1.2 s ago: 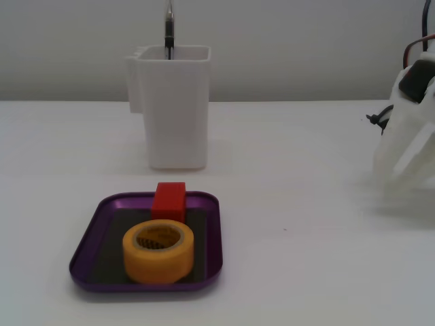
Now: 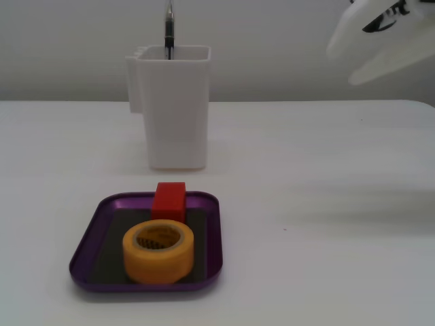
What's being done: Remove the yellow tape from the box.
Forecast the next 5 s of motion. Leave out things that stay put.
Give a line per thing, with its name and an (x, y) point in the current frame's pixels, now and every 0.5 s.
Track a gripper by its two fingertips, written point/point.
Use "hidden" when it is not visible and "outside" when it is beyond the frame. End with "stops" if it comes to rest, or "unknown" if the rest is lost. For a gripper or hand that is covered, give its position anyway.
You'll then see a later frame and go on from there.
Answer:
yellow tape roll: (158, 251) (158, 251) (158, 251) (158, 251) (162, 252) (171, 253) (147, 240) (159, 115) (199, 105) (259, 171) (294, 211)
white robot gripper: (330, 57)/(351, 82) (260, 128)/(295, 132) (178, 189)/(216, 188) (173, 226)/(212, 222) (174, 239)/(214, 236) (175, 253)/(212, 255) (165, 232)/(190, 238) (174, 107)/(201, 122) (213, 96)/(239, 110) (271, 160)/(293, 166) (294, 198)/(329, 198)

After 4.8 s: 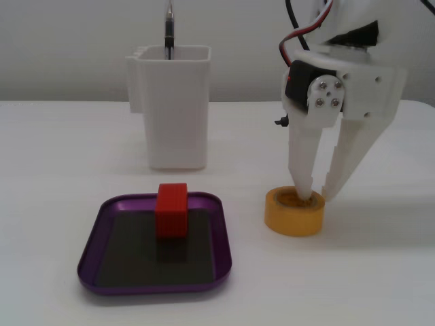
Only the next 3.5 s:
white robot gripper: (305, 199)/(326, 200) (293, 134)/(335, 145) (321, 71)/(359, 95) (354, 128)/(384, 148) (358, 154)/(379, 171) (361, 175)/(376, 189) (364, 177)/(376, 189) (366, 178)/(377, 190)

